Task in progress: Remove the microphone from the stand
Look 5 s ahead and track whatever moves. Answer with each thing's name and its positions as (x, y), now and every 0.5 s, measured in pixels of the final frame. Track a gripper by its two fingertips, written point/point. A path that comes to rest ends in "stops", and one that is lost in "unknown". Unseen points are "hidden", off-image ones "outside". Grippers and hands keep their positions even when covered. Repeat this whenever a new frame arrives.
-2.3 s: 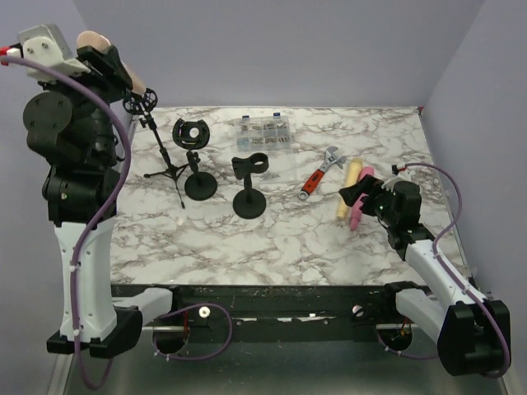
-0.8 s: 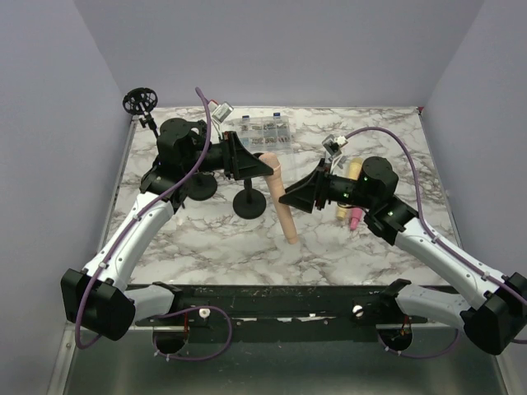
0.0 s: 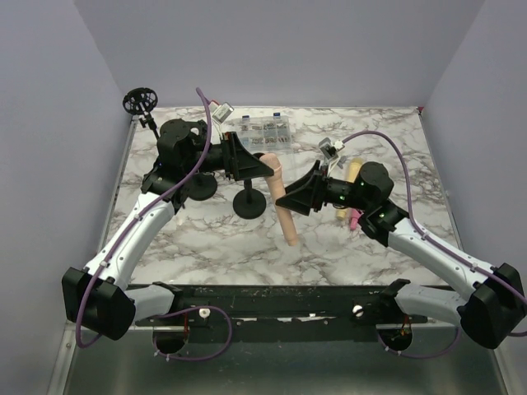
peach microphone: (281, 197) (288, 193) (314, 188) (367, 195) (377, 197) (375, 200) stops
robot's left gripper: (270, 168)/(273, 170) (270, 168)/(275, 173) (258, 164)/(270, 172) (256, 163)/(269, 171) (256, 161)/(269, 170) (256, 161)/(269, 170) (256, 162)/(269, 171) (237, 153)/(256, 166) (176, 136)/(202, 133) (159, 135)/(169, 117) (140, 132)/(151, 110)
robot's right gripper: (276, 201)/(280, 192) (279, 198)/(281, 194) (307, 180)/(315, 179) (368, 186)/(377, 188) (381, 192)/(390, 194) (374, 195)/(384, 198) (367, 196)/(383, 202) (363, 181)/(388, 190) (345, 176)/(370, 182) (337, 176)/(360, 180) (336, 177)/(358, 181)

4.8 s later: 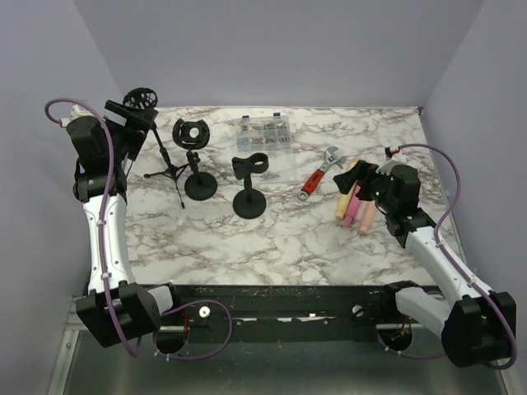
black tripod stand with shock mount: (157, 140) (157, 140) (157, 140) (157, 139) (149, 143) (134, 165) (136, 181) (144, 195) (165, 199) (170, 195) (170, 193)
robot's left gripper: (144, 132)/(154, 110) (129, 134)/(149, 116) (149, 139)/(168, 135) (151, 128)/(164, 127) (148, 133)/(149, 132) (131, 158)/(132, 157) (137, 175)/(137, 174) (154, 186)/(155, 186) (177, 187)/(177, 186) (172, 198)/(200, 183) (167, 201)/(196, 199)
robot's right gripper: (336, 177)/(358, 181) (333, 177)/(354, 181) (331, 180)/(352, 183) (330, 179)/(351, 182) (330, 179)/(351, 182) (330, 180)/(350, 182) (330, 181)/(350, 182) (329, 181)/(350, 183) (312, 192)/(333, 187) (262, 230)/(283, 215) (209, 251)/(228, 236)

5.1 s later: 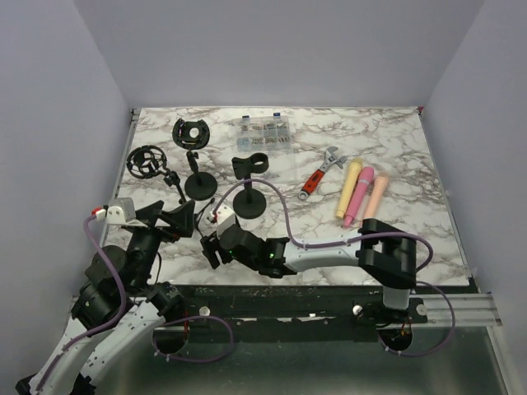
black tripod stand with shock mount: (170, 193) (170, 193) (177, 188) (196, 184) (196, 184) (196, 183) (196, 183) (196, 183) (196, 184) (195, 183) (185, 179)
robot's left gripper: (164, 201)/(193, 200) (162, 204)/(191, 208) (167, 206)/(196, 209) (192, 216)/(220, 214) (197, 210)/(217, 201) (202, 207)/(208, 190) (201, 194)/(203, 179) (208, 186)/(208, 180) (209, 188)/(208, 185) (208, 188)/(208, 187) (197, 185)/(197, 184)
robot's right gripper: (203, 251)/(221, 236) (203, 249)/(215, 240) (219, 239)/(230, 233) (242, 225)/(259, 218) (247, 229)/(265, 220) (254, 231)/(272, 222) (255, 232)/(273, 223) (259, 235)/(277, 226) stops

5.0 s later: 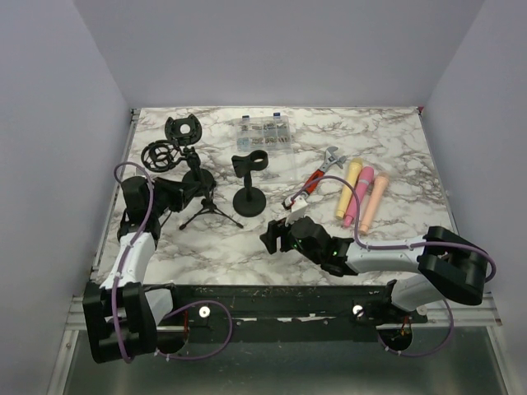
black tripod stand with shock mount: (185, 179) (181, 181) (181, 184) (181, 184) (181, 184) (181, 184) (181, 184) (174, 183) (181, 188) (187, 192) (195, 195)
robot's left gripper: (197, 185)/(197, 184) (193, 190)/(193, 188) (189, 210)/(193, 186) (190, 194)/(191, 182) (196, 193)/(194, 188) (194, 192)/(193, 188) (193, 189)/(193, 188) (184, 189)/(185, 188) (197, 193)/(198, 192) (193, 213)/(196, 190) (187, 238)/(193, 212)

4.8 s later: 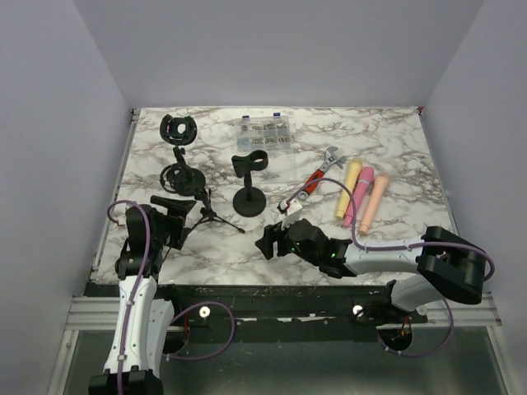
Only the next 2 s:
robot's left gripper: (189, 225)/(194, 201) (176, 235)/(189, 212) (184, 182)/(206, 177) (198, 155)/(224, 168) (140, 175)/(174, 202)
robot's right gripper: (256, 242)/(273, 232) (260, 241)/(279, 231) (299, 207)/(328, 201) (370, 177)/(401, 180) (417, 180)/(441, 178)

